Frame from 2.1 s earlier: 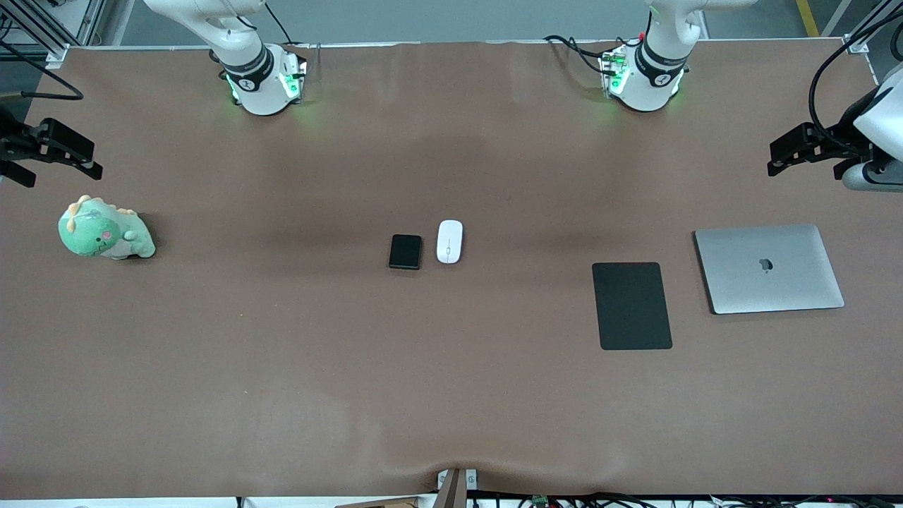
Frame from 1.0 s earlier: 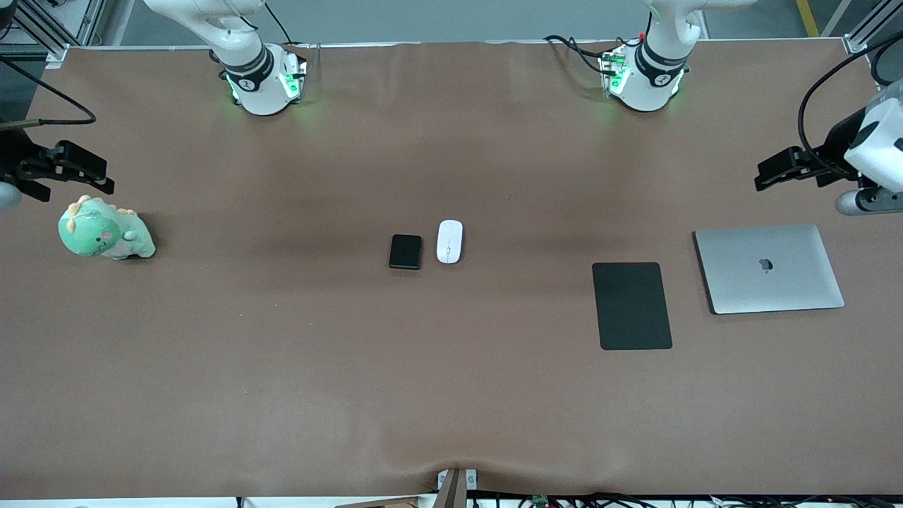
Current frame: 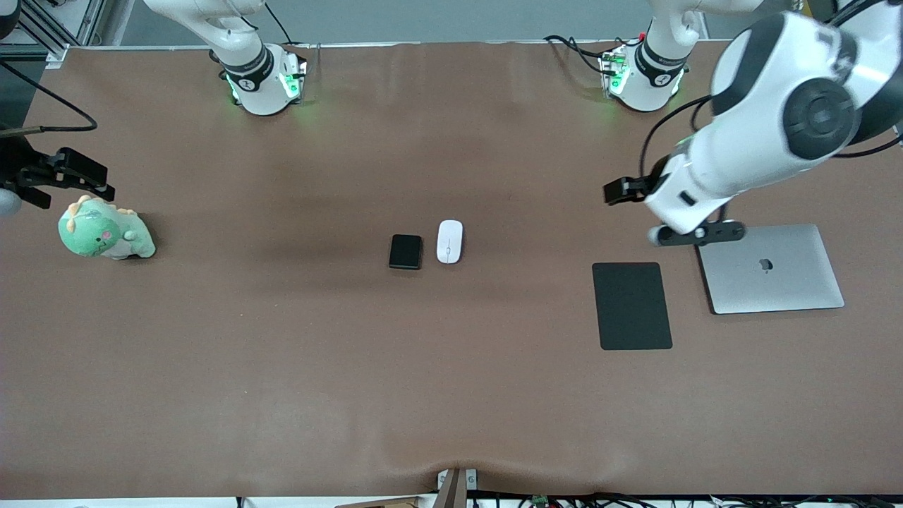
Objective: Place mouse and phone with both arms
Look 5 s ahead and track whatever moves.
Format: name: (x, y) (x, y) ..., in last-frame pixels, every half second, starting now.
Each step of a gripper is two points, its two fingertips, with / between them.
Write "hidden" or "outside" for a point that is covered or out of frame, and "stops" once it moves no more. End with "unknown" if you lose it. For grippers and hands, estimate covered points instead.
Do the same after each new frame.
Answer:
white computer mouse: (449, 241) (449, 241) (449, 241) hidden hidden hidden hidden hidden hidden (475, 250) (530, 256)
robot's left gripper: (608, 201)/(657, 198) (510, 228)/(554, 225) (450, 240)/(491, 236) (425, 246)/(463, 243) (430, 248)/(466, 247) (434, 250)/(469, 250) (431, 247)/(466, 248) (435, 246)/(458, 247) (438, 247)/(461, 247) (455, 258)/(480, 256) (510, 270)/(537, 266)
robot's right gripper: (53, 204)/(112, 197) (64, 217)/(122, 210) (96, 232)/(150, 224) (113, 230)/(165, 222) (146, 221)/(194, 220) (166, 216)/(211, 215) (201, 211)/(246, 212) (233, 210)/(276, 213) (243, 209)/(287, 212) (268, 211)/(311, 214) (304, 213)/(346, 216)

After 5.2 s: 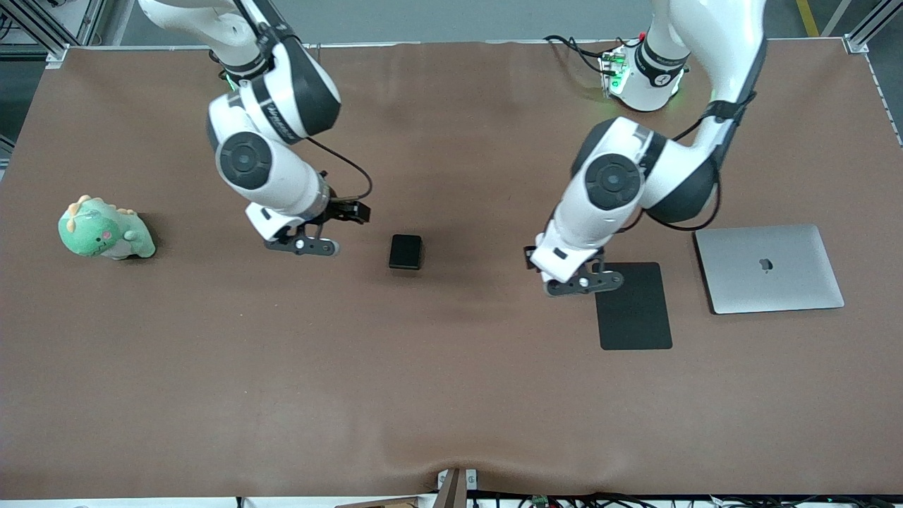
white computer mouse: (549, 258) (607, 262) (665, 267) (664, 280) (654, 297) (648, 307) (646, 313) (641, 318) (636, 322) stops
small black phone: (405, 251) (405, 251) (405, 251) (405, 251) (405, 251) (405, 251) (389, 249) (342, 244) (295, 238) (262, 234) (231, 235)
robot's left gripper: (536, 268)/(563, 265) (592, 274)/(620, 274) (649, 272)/(676, 276) (650, 290)/(677, 293) (642, 307)/(667, 308) (636, 313)/(660, 313) (635, 325)/(659, 325) (625, 329)/(649, 329) (617, 328)/(655, 328) (635, 319)/(676, 319) (672, 286)/(721, 285)
robot's right gripper: (319, 215)/(360, 218) (359, 225)/(398, 230) (379, 236)/(415, 241) (385, 240)/(420, 245) (388, 248)/(422, 253) (393, 251)/(422, 253) (379, 246)/(408, 249) (328, 241)/(358, 247) (282, 237)/(311, 242) (249, 231)/(278, 238) (214, 231)/(243, 236)

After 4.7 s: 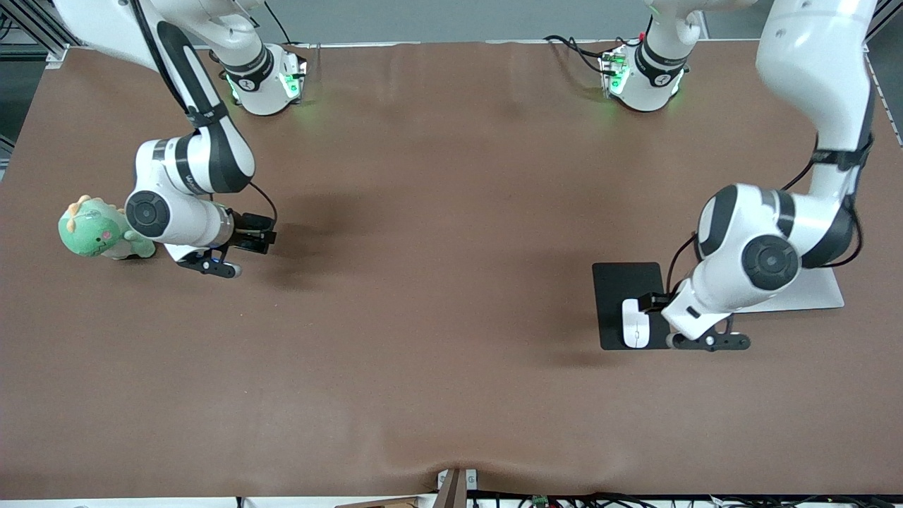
small black phone: (253, 233) (219, 237) (207, 242) (199, 247) stops
robot's left gripper: (648, 310)/(692, 311) (682, 278)/(733, 277) (730, 226)/(790, 224) (780, 175)/(844, 177) (772, 173)/(834, 175) (763, 174)/(825, 177) (766, 175)/(827, 177) (773, 174)/(835, 176) (772, 174)/(834, 176) stops
robot's right gripper: (240, 229)/(269, 236) (204, 234)/(233, 237) (180, 246)/(209, 247) (185, 246)/(213, 248) (181, 248)/(215, 250) (162, 262)/(199, 262) (134, 259)/(178, 254) (115, 257)/(163, 246) (72, 232)/(130, 216) (29, 173)/(93, 160) (61, 166)/(117, 158)

